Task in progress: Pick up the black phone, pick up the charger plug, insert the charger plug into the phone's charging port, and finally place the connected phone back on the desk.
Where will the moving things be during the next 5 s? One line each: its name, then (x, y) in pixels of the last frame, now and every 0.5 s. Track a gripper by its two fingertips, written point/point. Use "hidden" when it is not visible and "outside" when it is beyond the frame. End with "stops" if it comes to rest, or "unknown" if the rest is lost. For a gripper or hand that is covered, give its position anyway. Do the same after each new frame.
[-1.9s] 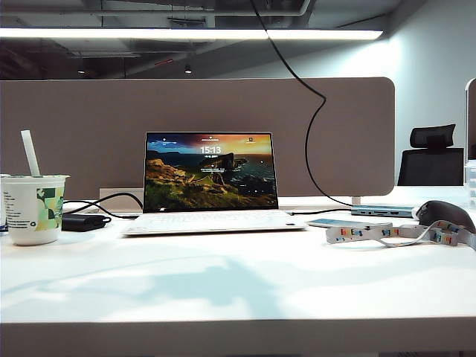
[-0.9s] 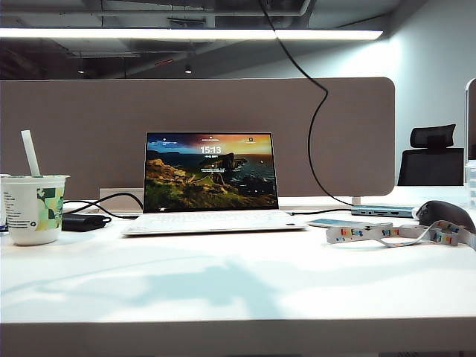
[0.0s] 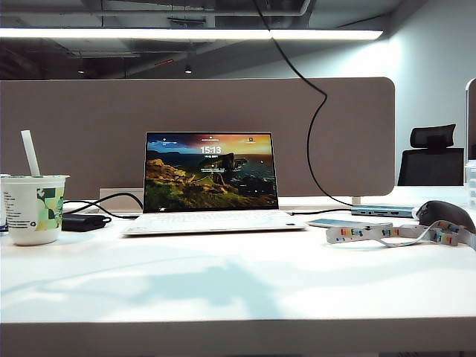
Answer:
black charging cable with plug: (318, 91) (315, 94) (316, 94) (316, 94) (316, 94) (318, 93) (319, 99) stops

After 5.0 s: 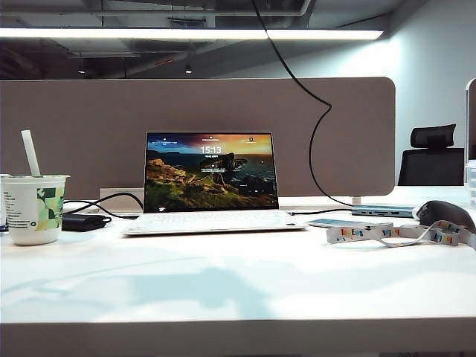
black charging cable with plug: (319, 100) (322, 95) (332, 95) (330, 93) (330, 94) stops

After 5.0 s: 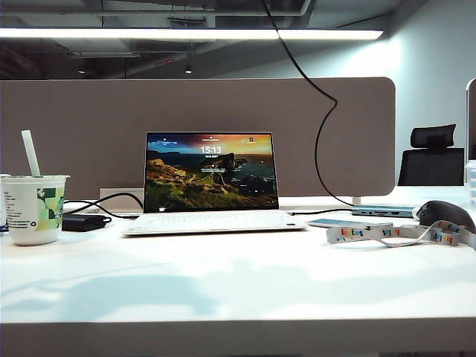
black charging cable with plug: (327, 96) (327, 96) (328, 96) (328, 97) (327, 101) (326, 105) (309, 152) (281, 229) stops
black phone: hidden hidden hidden hidden hidden hidden hidden (171, 2) (134, 3) (130, 2) (129, 2)
robot's right gripper: outside outside outside outside outside outside outside outside (228, 69)/(241, 78) (184, 185)/(208, 192) (192, 227)/(217, 228)

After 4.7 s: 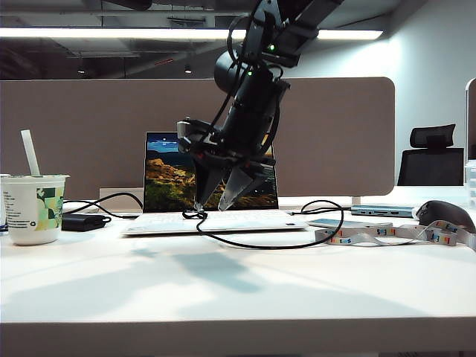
black charging cable with plug: (280, 232) (282, 231) (287, 195) (292, 168) (302, 213) (312, 238) (312, 238) (312, 238) (314, 238) (318, 235) (319, 231)
black phone: (130, 2) (128, 2) (123, 2) (120, 1) (121, 1) (121, 1) hidden hidden hidden hidden hidden
robot's right gripper: (196, 209)/(220, 210) (201, 238)/(208, 238) (243, 196)/(244, 195) (269, 132)/(269, 133) (286, 187)/(285, 189) (205, 151)/(228, 168) (169, 201)/(179, 218) (187, 216)/(194, 233) (184, 231)/(188, 248) (192, 237)/(194, 246) (194, 240)/(195, 242)

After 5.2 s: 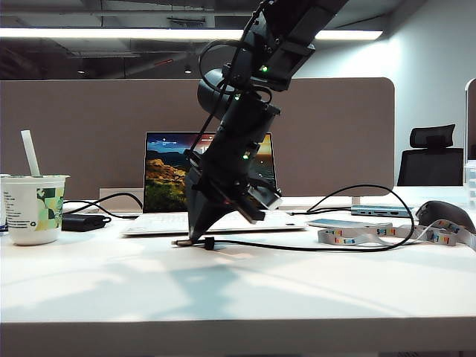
black charging cable with plug: (319, 231) (323, 233) (323, 233) (323, 233) (323, 233) (323, 233) (323, 233) (323, 233) (315, 213) (306, 191) (302, 166)
robot's right gripper: (196, 239)/(197, 241) (197, 219)/(210, 237) (191, 219)/(196, 232) (203, 205)/(208, 217) (200, 217)/(205, 230) (193, 223)/(197, 236) (193, 227)/(196, 239) (193, 235)/(196, 247) (191, 243)/(192, 245) (207, 196)/(209, 199) (214, 33)/(215, 36)

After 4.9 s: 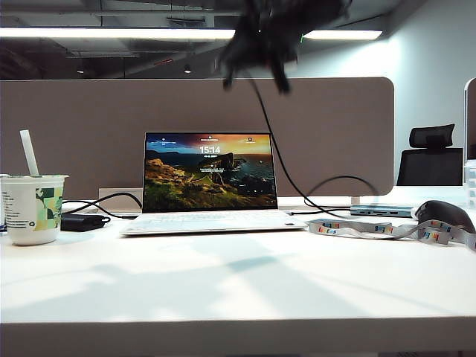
black charging cable with plug: (299, 173) (319, 117) (318, 98) (318, 87) (308, 95) (307, 103) (308, 100) (308, 96) (307, 98) stops
black phone: hidden hidden (130, 8) (147, 6) (151, 2) stops
robot's right gripper: (215, 57)/(216, 61) outside outside outside outside outside outside outside outside outside outside

